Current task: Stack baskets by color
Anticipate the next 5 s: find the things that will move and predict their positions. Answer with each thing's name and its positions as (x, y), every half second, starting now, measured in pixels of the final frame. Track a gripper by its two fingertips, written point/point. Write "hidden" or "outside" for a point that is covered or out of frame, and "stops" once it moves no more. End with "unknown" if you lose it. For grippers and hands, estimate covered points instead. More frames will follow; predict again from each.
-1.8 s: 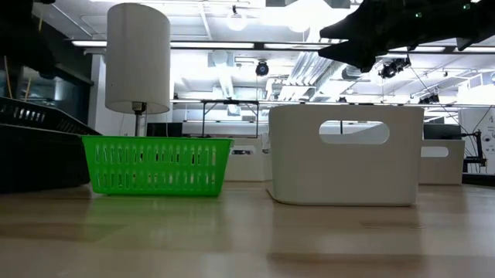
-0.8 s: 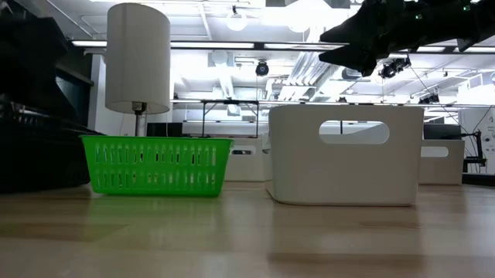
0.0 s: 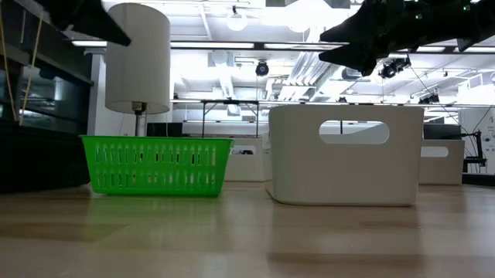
white plastic basket: (251, 159) (251, 159) (251, 159) (251, 159) (251, 159) (251, 159) (253, 159) (257, 156) (271, 130) (309, 80) (343, 70)
robot's left gripper: (130, 44)/(130, 44) (197, 26)/(197, 26) (165, 16)/(165, 16) (164, 17)/(164, 17) (164, 15)/(164, 15) (164, 16)/(164, 16) (164, 16)/(164, 16) (164, 15)/(164, 15) (164, 16)/(164, 16) stops
robot's right gripper: (318, 40)/(318, 57) (317, 31)/(317, 49) (316, 29)/(317, 47) (311, 47)/(319, 65) (268, 106)/(287, 111) (262, 143)/(283, 143) (270, 151)/(282, 151) (276, 151)/(276, 151) (277, 111)/(278, 111) (332, 77)/(332, 77) (353, 64)/(353, 64)

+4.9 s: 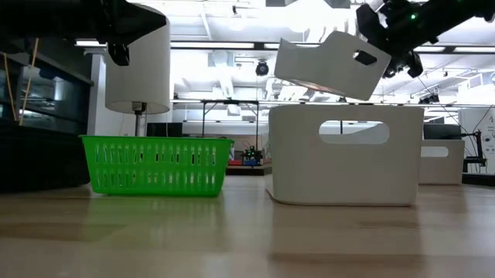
white plastic basket: (333, 67) (384, 80) (391, 102) (398, 123) (405, 142) (409, 152) stops
robot's right gripper: (350, 67)/(350, 67) (405, 74)/(405, 74) (435, 106)/(435, 106) (430, 121)/(430, 121) (426, 121)/(426, 121) (405, 99)/(425, 99) (328, 38)/(333, 56) (320, 29)/(320, 47) (320, 26)/(320, 44) (325, 24)/(320, 38) (320, 23)/(321, 39)

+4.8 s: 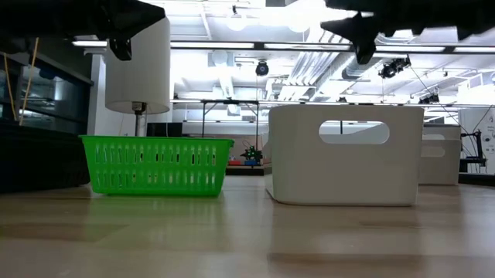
white plastic basket: (344, 155) (344, 155) (344, 155) (344, 155) (344, 155) (348, 146) (345, 118) (341, 90) (337, 67) (332, 53) (334, 53)
robot's left gripper: (163, 12)/(163, 12) (163, 13)/(163, 13) (161, 27)/(161, 27) (135, 65)/(135, 65) (131, 78)/(131, 78) (132, 80)/(132, 80) (132, 82)/(132, 82) (132, 80)/(132, 80) (133, 68)/(133, 68) (130, 29)/(130, 29) (144, 18)/(144, 18)
robot's right gripper: (324, 6)/(320, 24) (341, 71)/(350, 79) (363, 108)/(372, 111) (356, 108)/(369, 112) (350, 147)/(364, 146) (358, 149)/(358, 149) (361, 111)/(361, 111) (357, 59)/(357, 59) (325, 41)/(325, 41) (327, 32)/(327, 32) (326, 30)/(326, 30)

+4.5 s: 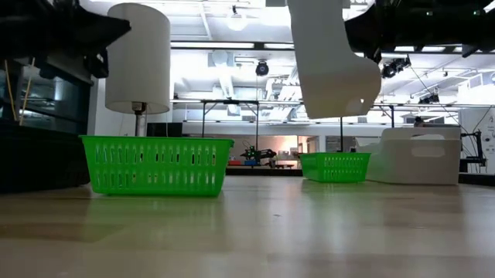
white plastic basket: (332, 53) (334, 53) (337, 54) (340, 55) (372, 87) (398, 109) (409, 118) (413, 132) stops
robot's left gripper: (130, 26)/(130, 26) (145, 17)/(145, 17) (148, 4)/(148, 4) stops
robot's right gripper: (327, 32)/(327, 32) (326, 29)/(326, 29) (326, 28)/(326, 28) (346, 39)/(346, 39) (397, 68)/(397, 68) (398, 86)/(398, 86) (420, 105)/(420, 105) (418, 118)/(418, 118) (395, 93)/(409, 94) (388, 72)/(403, 79) (386, 121)/(401, 122)

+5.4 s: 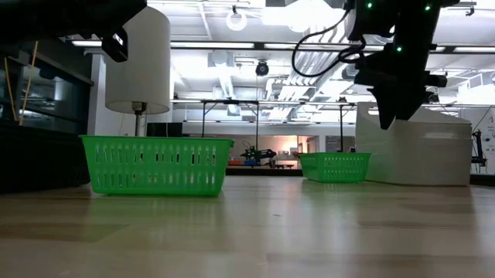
white plastic basket: (415, 154) (404, 154) (396, 153) (398, 151) (398, 151) (398, 153) (398, 154) (397, 154) (397, 154) stops
white plastic basket: (414, 134) (402, 134) (395, 133) (398, 131) (398, 132) (398, 134) (398, 134) (394, 128) (398, 124) (400, 130) (400, 138)
white plastic basket: (415, 162) (404, 162) (396, 161) (398, 159) (398, 159) (398, 161) (398, 162) (397, 162) (397, 162) stops
green slotted basket: (335, 167) (323, 167) (316, 167) stops
robot's right gripper: (385, 128)/(398, 127) (390, 133)/(392, 132) (393, 131)/(393, 131) (393, 125)/(393, 125) (391, 125)/(393, 124) (392, 128)/(398, 128) (389, 128)/(392, 128) (394, 124)/(394, 124) (398, 109)/(398, 109) (399, 109)/(399, 109) (398, 115)/(399, 115)

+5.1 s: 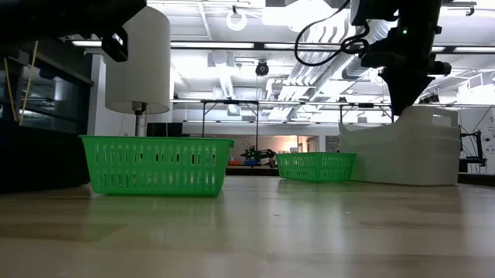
robot's left gripper: (145, 1)/(145, 1) (145, 2)/(145, 2) (145, 4)/(145, 4) (146, 3)/(146, 3) (147, 4)/(147, 4) (147, 3)/(147, 3) outside outside outside outside outside
robot's right gripper: (398, 115)/(400, 115) (385, 103)/(398, 102) (341, 67)/(347, 81) (303, 13)/(304, 31) (302, 22)/(304, 38) (303, 18)/(303, 37) (303, 18)/(303, 37) (305, 25)/(304, 26) (353, 30)/(353, 30) (372, 37)/(372, 37) (372, 39)/(372, 39)

